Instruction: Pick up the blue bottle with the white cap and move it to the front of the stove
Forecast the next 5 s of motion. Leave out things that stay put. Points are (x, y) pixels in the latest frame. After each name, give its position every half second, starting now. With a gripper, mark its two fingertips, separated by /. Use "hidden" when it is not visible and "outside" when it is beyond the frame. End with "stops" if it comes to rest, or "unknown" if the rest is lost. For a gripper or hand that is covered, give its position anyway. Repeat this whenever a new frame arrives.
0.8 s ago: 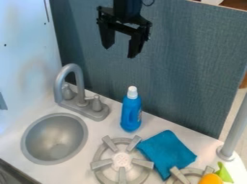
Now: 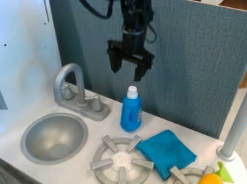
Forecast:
blue bottle with white cap: (131, 110) (131, 110) (131, 110) (131, 110) (131, 109) (131, 110) (140, 110) (144, 126) (144, 151) (145, 163) (146, 170)
black robot gripper: (115, 73)/(137, 81) (111, 84)/(131, 93) (114, 85)/(132, 95) (116, 87)/(134, 97) (120, 90)/(135, 97) (123, 93)/(134, 99) (132, 91)/(143, 97) (138, 104)/(148, 112) (141, 126)/(150, 137) (142, 140)/(150, 152) (142, 150)/(150, 163)

